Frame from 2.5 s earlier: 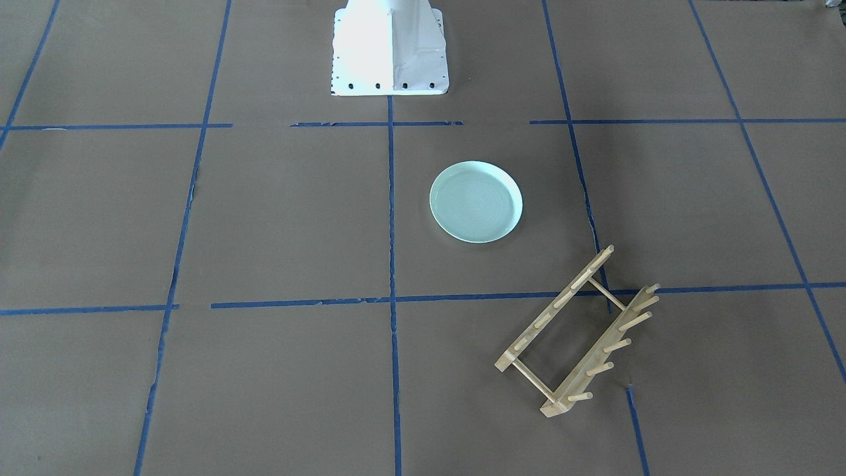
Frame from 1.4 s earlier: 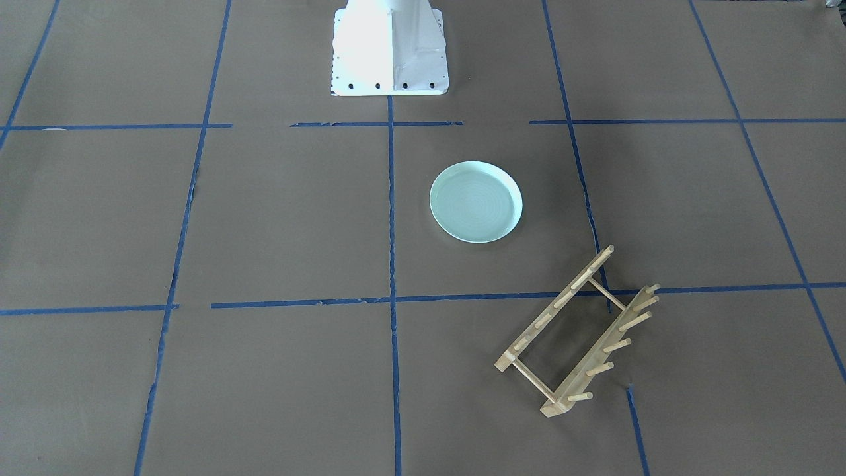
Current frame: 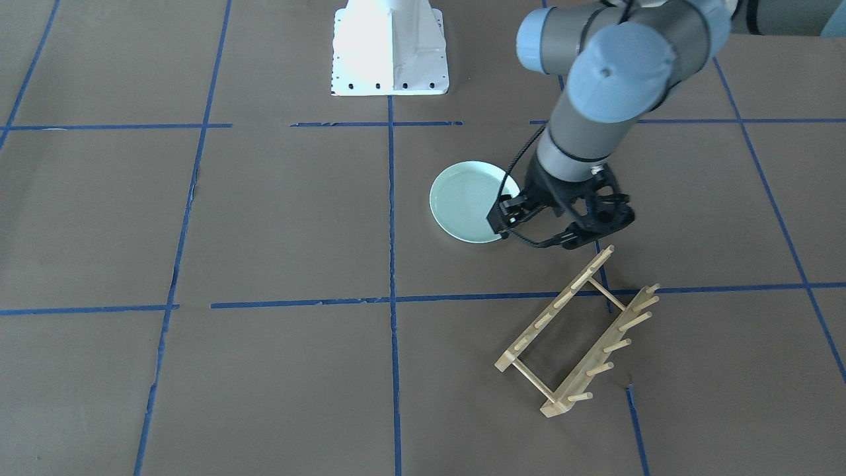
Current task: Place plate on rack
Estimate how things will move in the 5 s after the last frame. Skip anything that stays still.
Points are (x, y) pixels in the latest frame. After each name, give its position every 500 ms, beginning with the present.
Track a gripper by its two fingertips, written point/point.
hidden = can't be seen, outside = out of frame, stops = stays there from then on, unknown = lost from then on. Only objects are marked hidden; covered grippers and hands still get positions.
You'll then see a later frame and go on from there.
light blue plate: (476, 202) (476, 202) (476, 202) (477, 202) (478, 201) (473, 201) (478, 210) (491, 226) (507, 245) (568, 300) (629, 354)
robot's left gripper: (539, 218)/(490, 238) (476, 221)/(434, 244) (456, 218)/(426, 235) (450, 218)/(433, 228) (450, 220)/(439, 226) (442, 222)/(441, 223) (423, 205)/(421, 205) (427, 215)/(426, 215) (515, 219)/(514, 219) (612, 284)/(612, 284) (647, 333)/(648, 333)

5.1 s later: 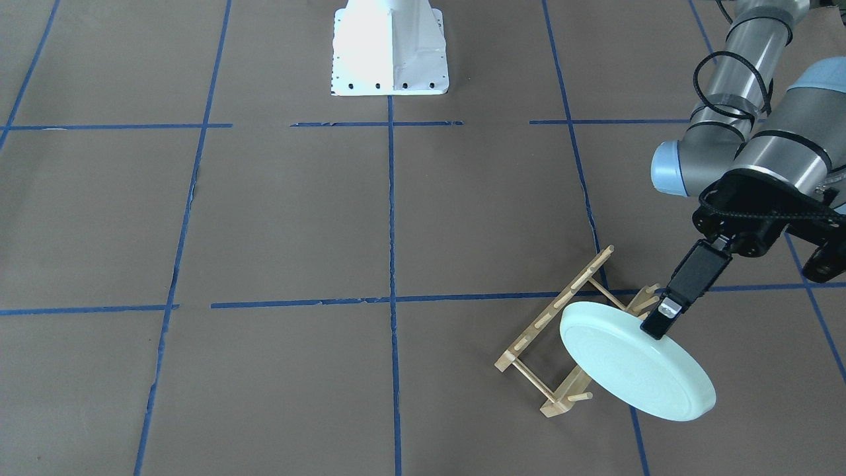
light blue plate: (637, 361) (626, 358) (616, 356) (601, 349) (584, 340) (578, 344) (573, 350) (569, 356) stops
robot's left gripper: (649, 335)/(649, 335) (630, 337)/(630, 336) (618, 332)/(618, 331) (609, 326)/(609, 326) (589, 320)/(589, 319) (581, 313)/(574, 309) (620, 288)/(595, 289) (728, 260)/(690, 261) outside/(831, 211) outside outside

